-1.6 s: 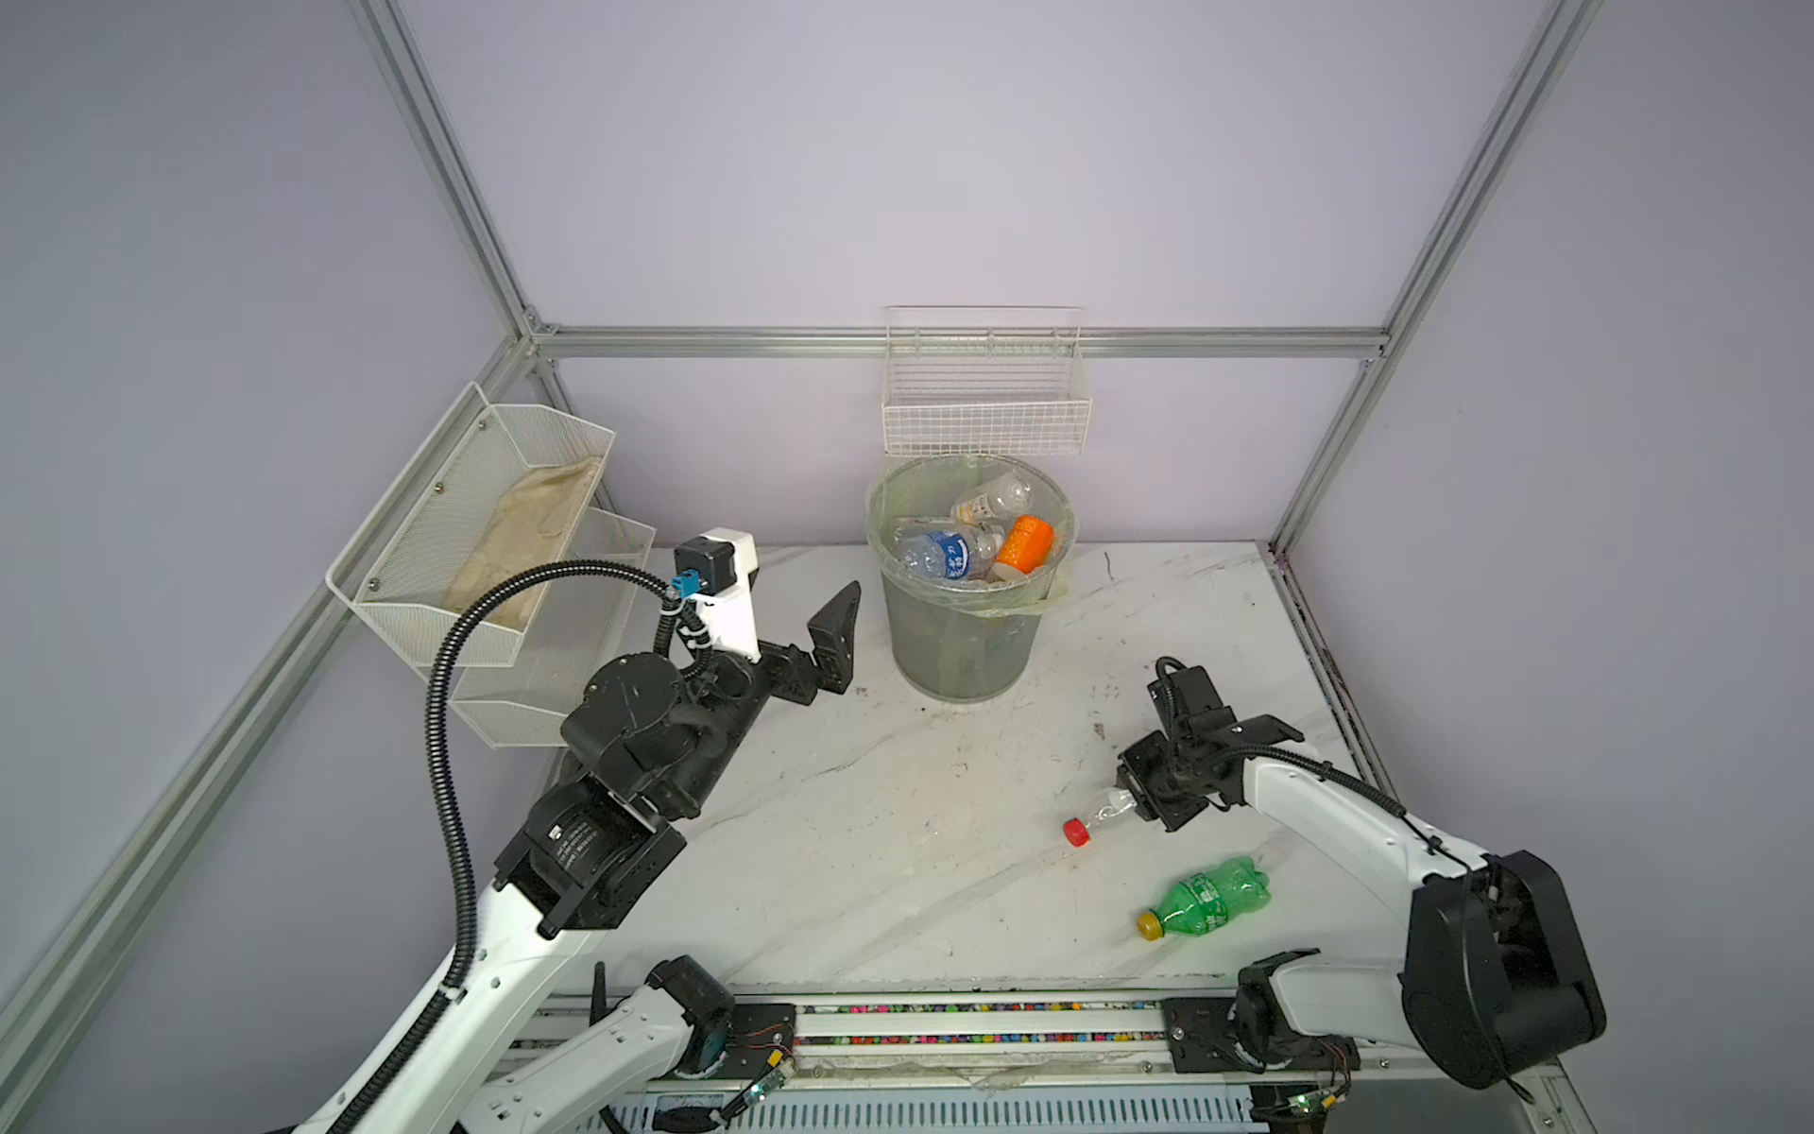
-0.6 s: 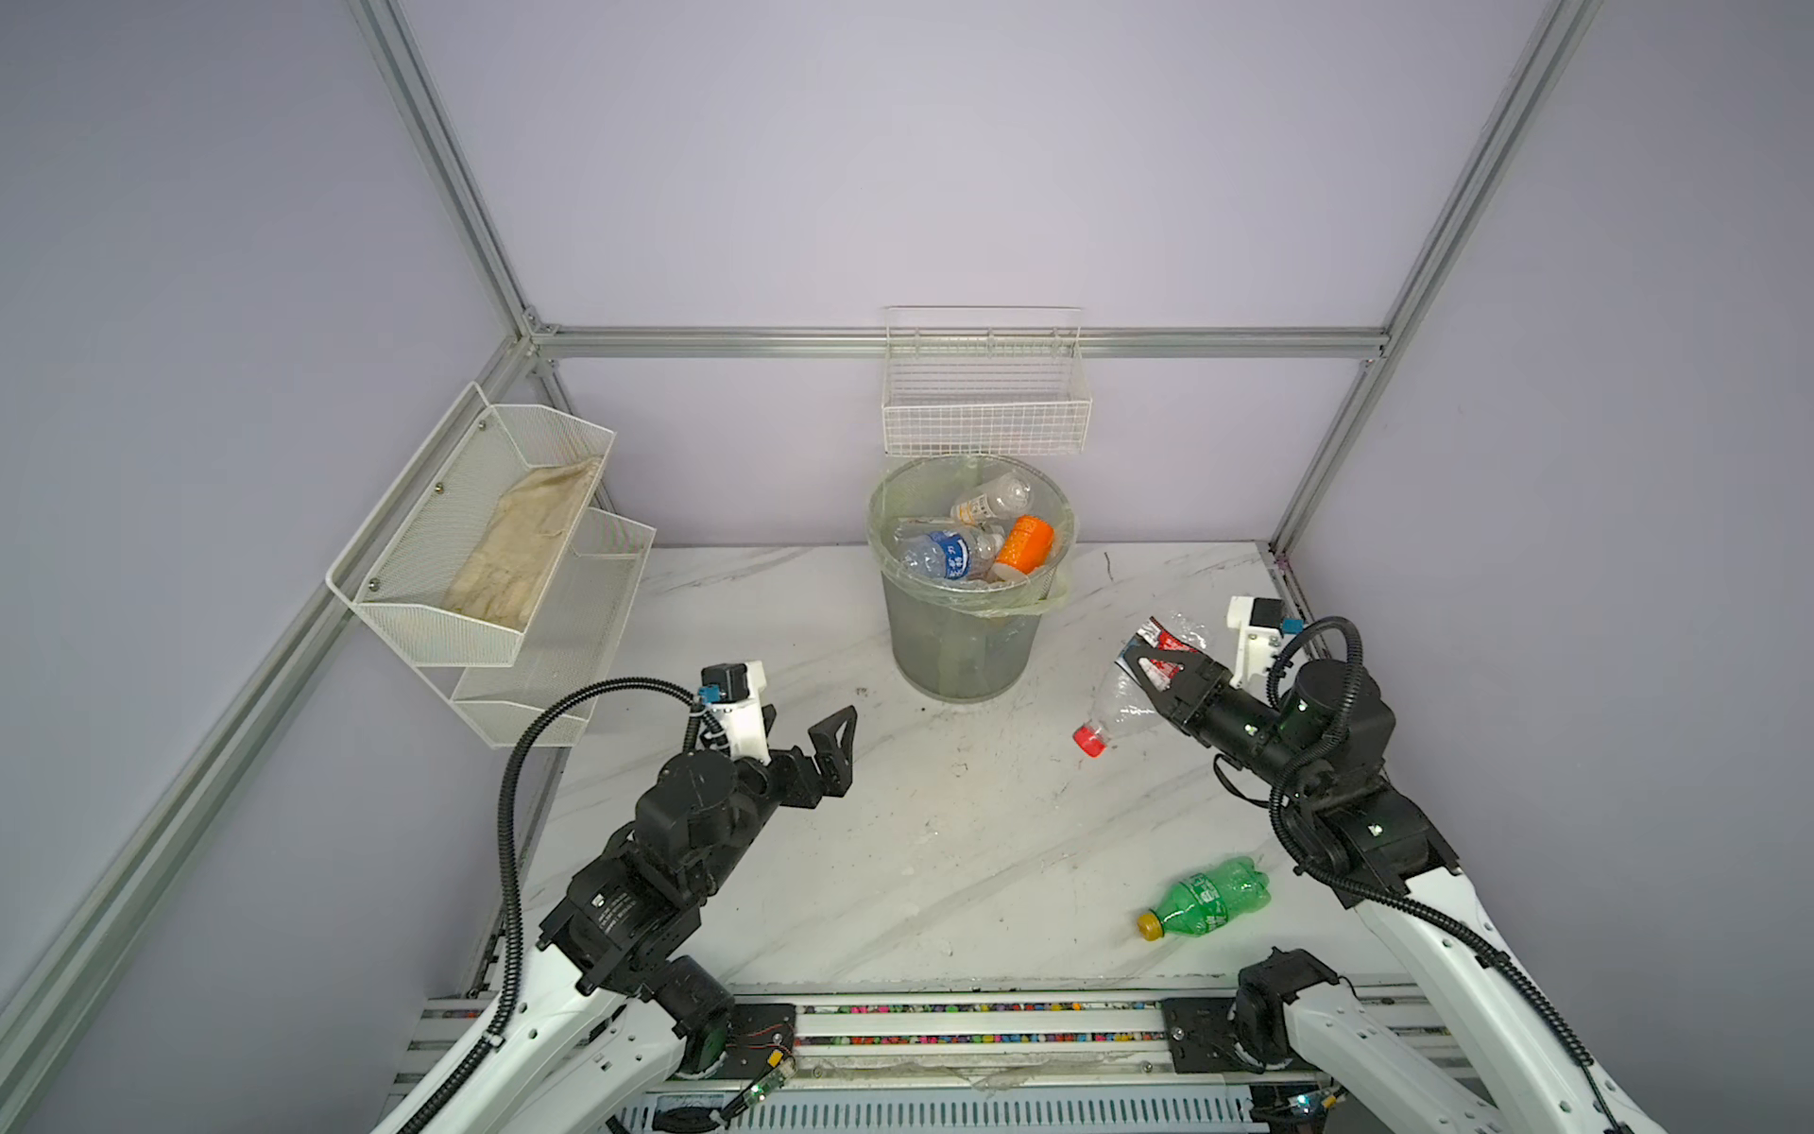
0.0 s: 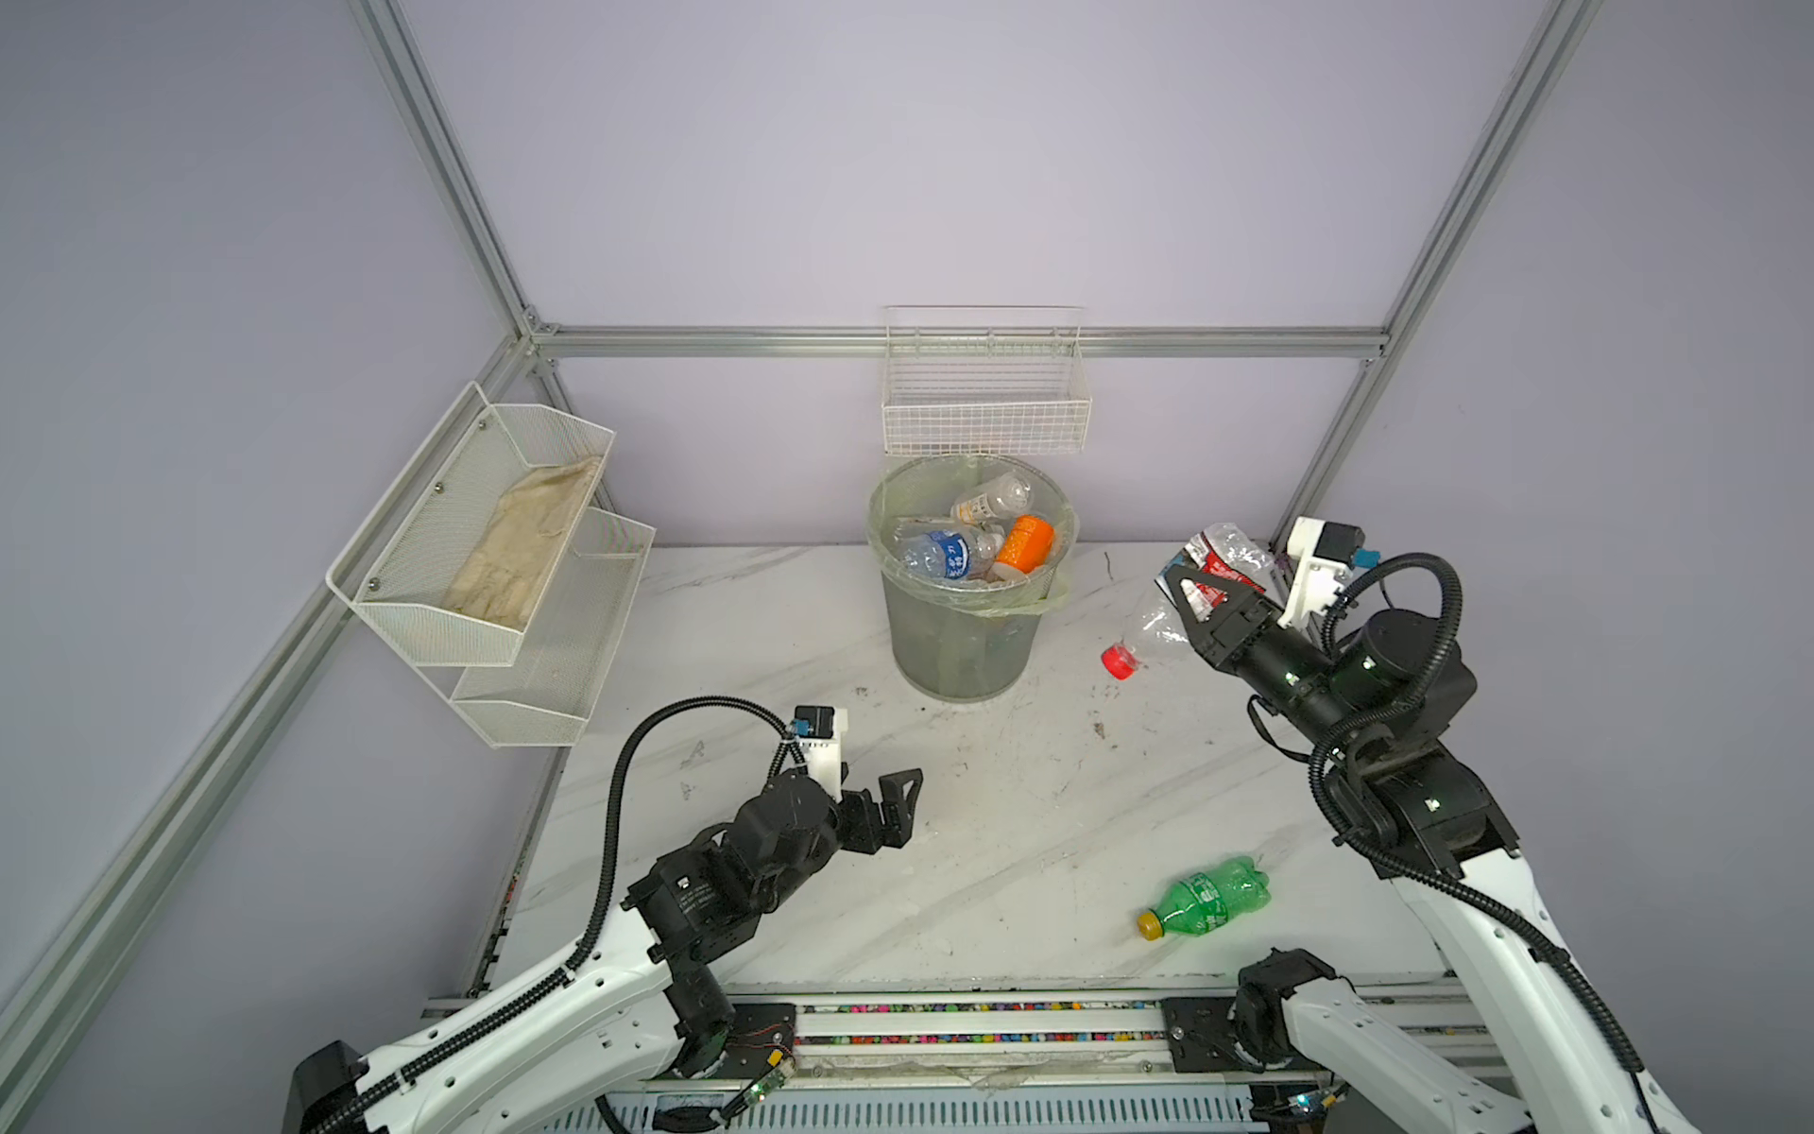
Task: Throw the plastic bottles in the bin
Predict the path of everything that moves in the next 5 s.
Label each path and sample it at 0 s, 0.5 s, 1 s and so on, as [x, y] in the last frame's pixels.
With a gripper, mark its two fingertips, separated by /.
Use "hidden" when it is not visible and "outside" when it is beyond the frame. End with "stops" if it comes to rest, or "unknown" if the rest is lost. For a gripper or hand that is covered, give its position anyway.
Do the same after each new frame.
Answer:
clear bottle with red label: [1196, 593] [1138, 580] [1079, 568] [1020, 556] stops
robot's left gripper: [849, 766]/[919, 774] [853, 775]/[923, 784] [851, 778]/[920, 787] [850, 781]/[920, 791] [861, 790]/[933, 808] [953, 774]/[1023, 816] [1085, 802]/[1143, 859] [1165, 827]/[1219, 889] [1196, 858]/[1247, 920] [1185, 867]/[1221, 906] [1182, 851]/[1216, 888]
robot's right gripper: [1170, 571]/[1178, 576] [1133, 466]/[1145, 472] [979, 465]/[1020, 475] [991, 448]/[1061, 461] [1043, 442]/[1116, 457] [1093, 490]/[1161, 514] [1156, 529]/[1213, 564] [1165, 546]/[1222, 579] [1159, 560]/[1216, 591] stops

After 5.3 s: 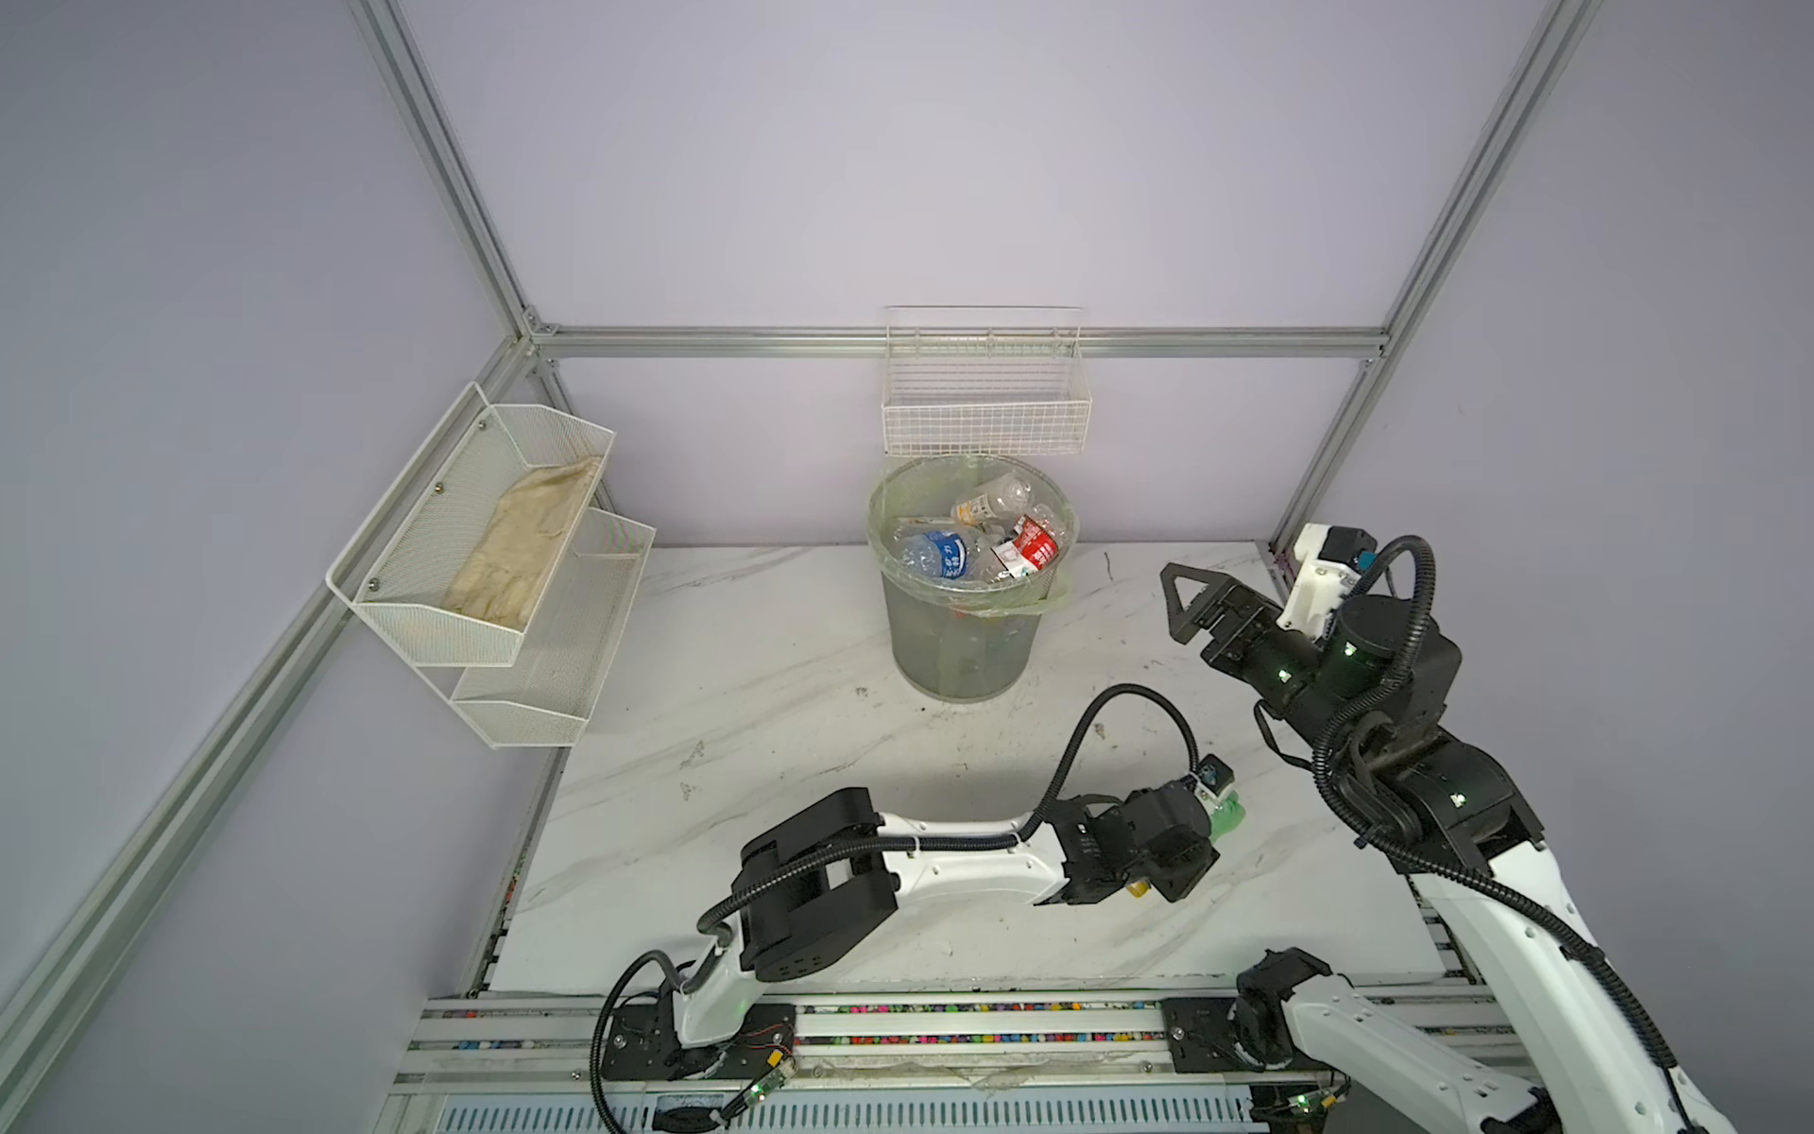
green bottle with yellow cap: [1190, 842] [1127, 785] [1007, 660] [796, 610] [707, 598] [842, 524] [930, 462] [969, 462] [972, 497] stops
robot's left gripper: [1175, 814]/[1212, 850] [1115, 768]/[1155, 799] [997, 642]/[1044, 663] [780, 591]/[839, 600] [702, 597]/[767, 604] [842, 520]/[903, 540] [902, 452]/[957, 470] [937, 439]/[1004, 460] [871, 366]/[969, 384] [826, 395]/[928, 412] [736, 457]/[846, 470]
robot's right gripper: [1166, 570]/[1223, 600] [1183, 570]/[1240, 603] [1187, 572]/[1245, 607] [1188, 576]/[1247, 611] [1181, 577]/[1239, 611] [1180, 579]/[1236, 614] [1190, 587]/[1245, 620] stops

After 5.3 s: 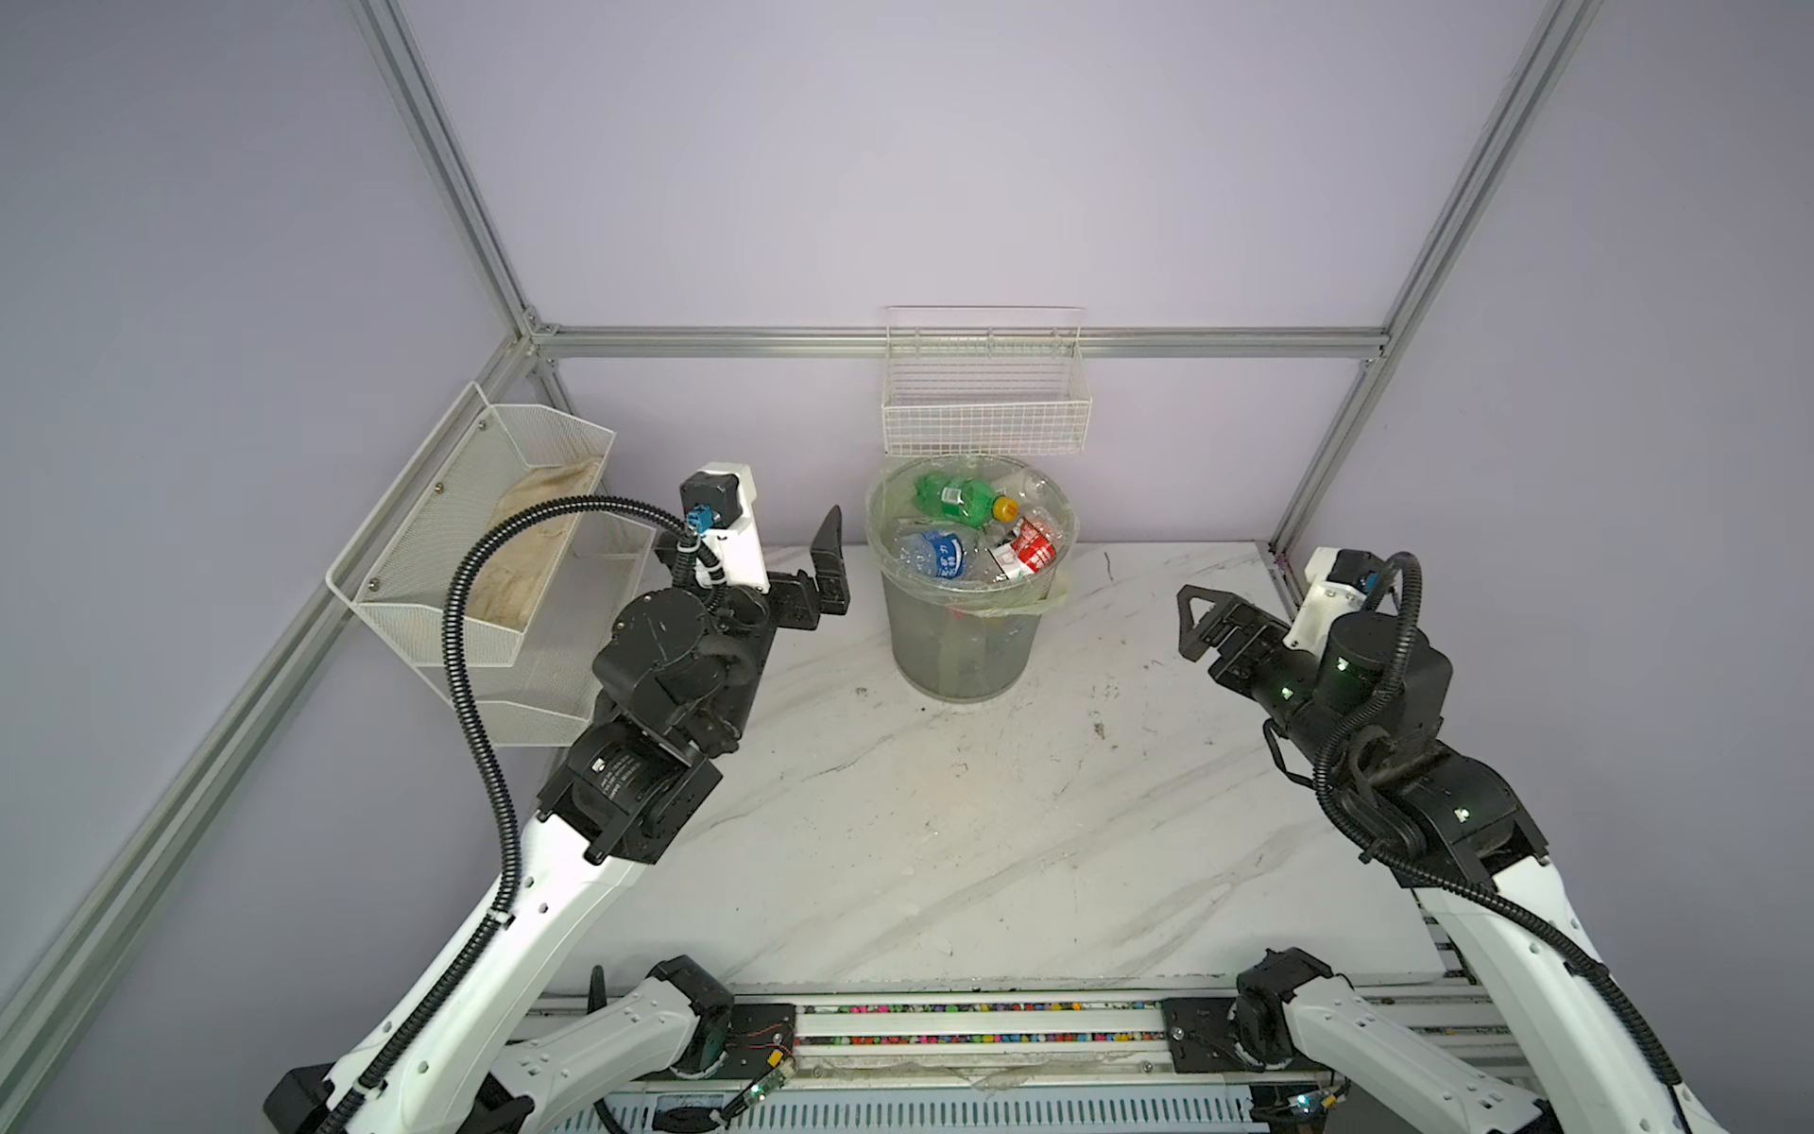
robot's left gripper: [729, 500]/[836, 510] [712, 547]/[817, 553] [708, 578]/[808, 582] [695, 617]/[793, 616] [691, 653]/[784, 648] [668, 680]/[757, 664] [662, 704]/[746, 684] [654, 732]/[732, 705] [648, 760]/[721, 728] stops
robot's right gripper: [1182, 591]/[1246, 624] [1195, 596]/[1264, 629] [1208, 602]/[1279, 637] [1228, 626]/[1300, 663] [1250, 642]/[1322, 687] [1241, 660]/[1313, 708] [1241, 666]/[1309, 718] [1257, 685]/[1316, 746] [1267, 695]/[1325, 759] [1281, 725]/[1340, 792] [1230, 705]/[1300, 751]

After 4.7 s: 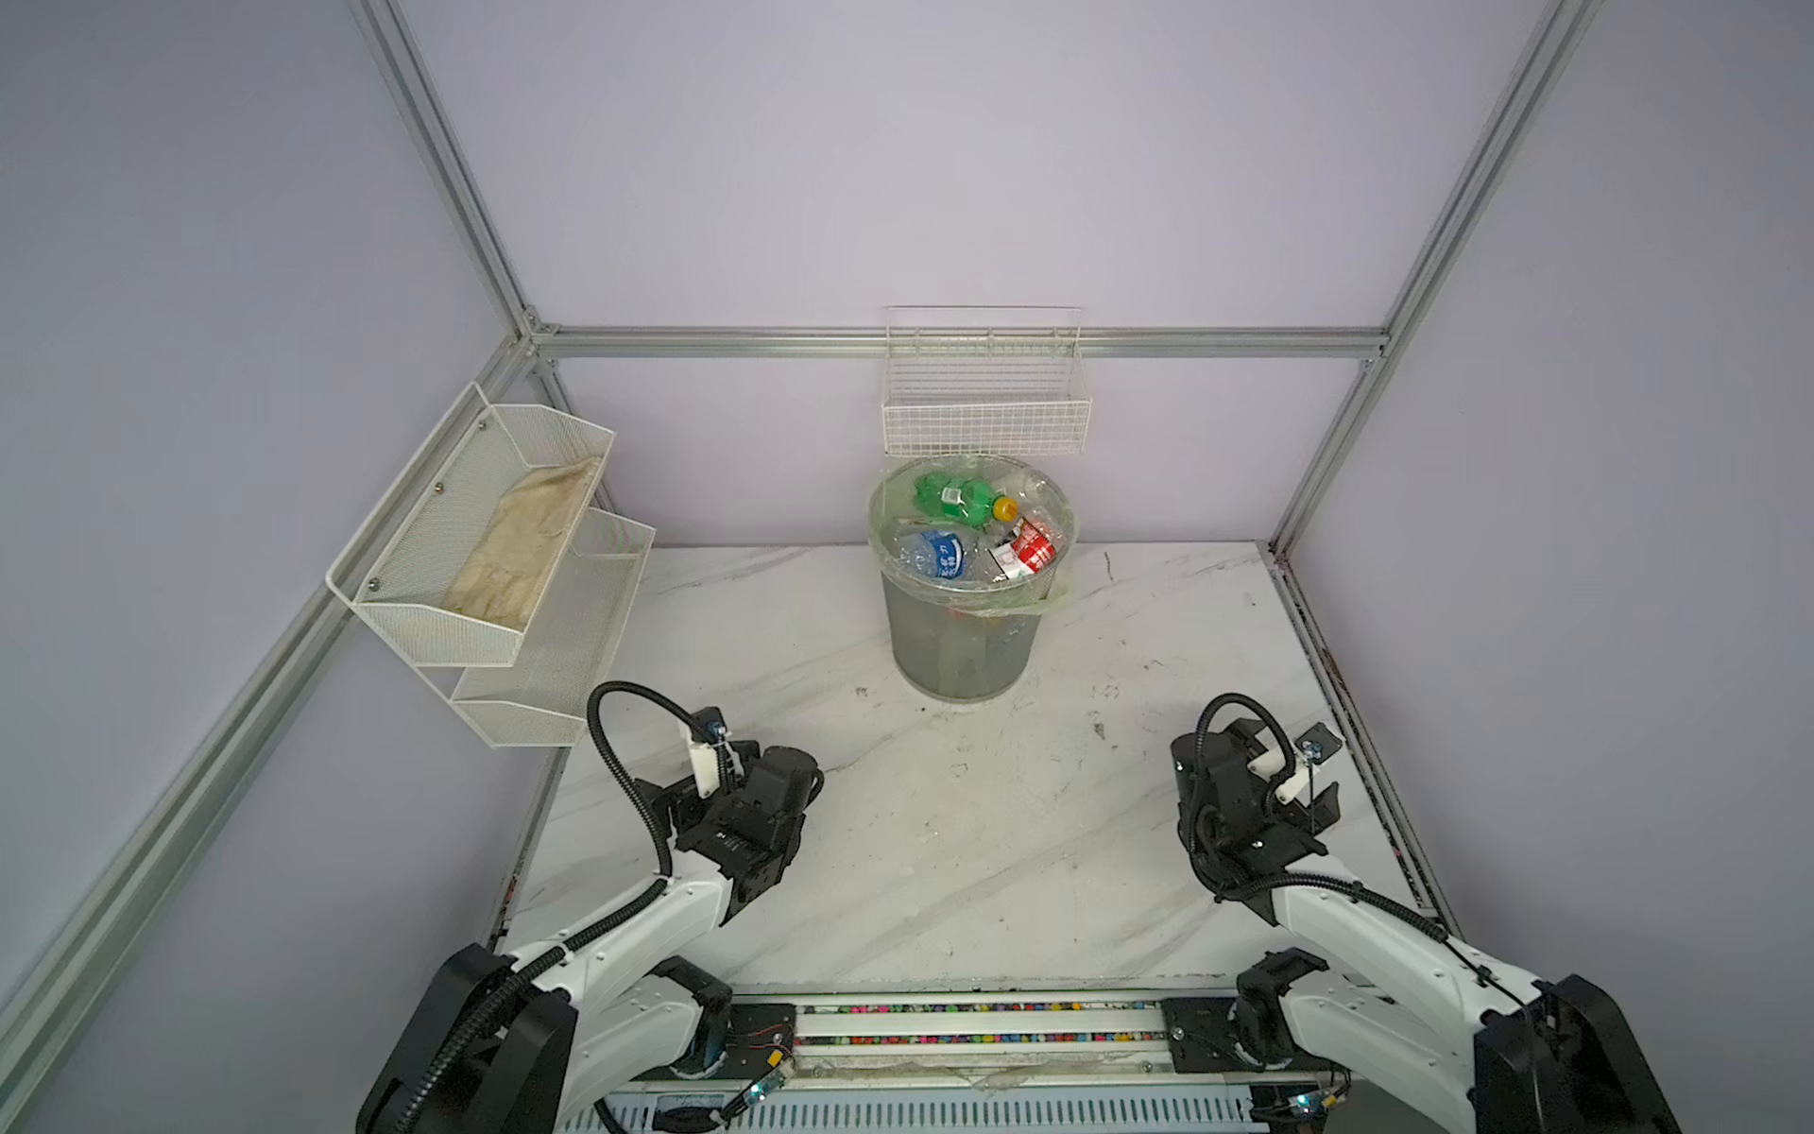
robot's left gripper: [640, 779]/[713, 745] [651, 757]/[725, 730] [684, 736]/[753, 725] [681, 716]/[750, 701] [671, 703]/[742, 682] [656, 717]/[730, 692] [656, 724]/[731, 698] [671, 721]/[746, 699] [737, 704]/[809, 714] [703, 691]/[775, 693] [680, 709]/[753, 700]
robot's right gripper: [1266, 723]/[1330, 784] [1213, 694]/[1286, 731] [1182, 690]/[1256, 712] [1184, 673]/[1254, 693] [1180, 663]/[1250, 682] [1201, 663]/[1270, 687] [1210, 699]/[1277, 728] [1133, 685]/[1202, 684] [1129, 685]/[1198, 683] [1165, 641]/[1234, 653] [1163, 645]/[1232, 657]

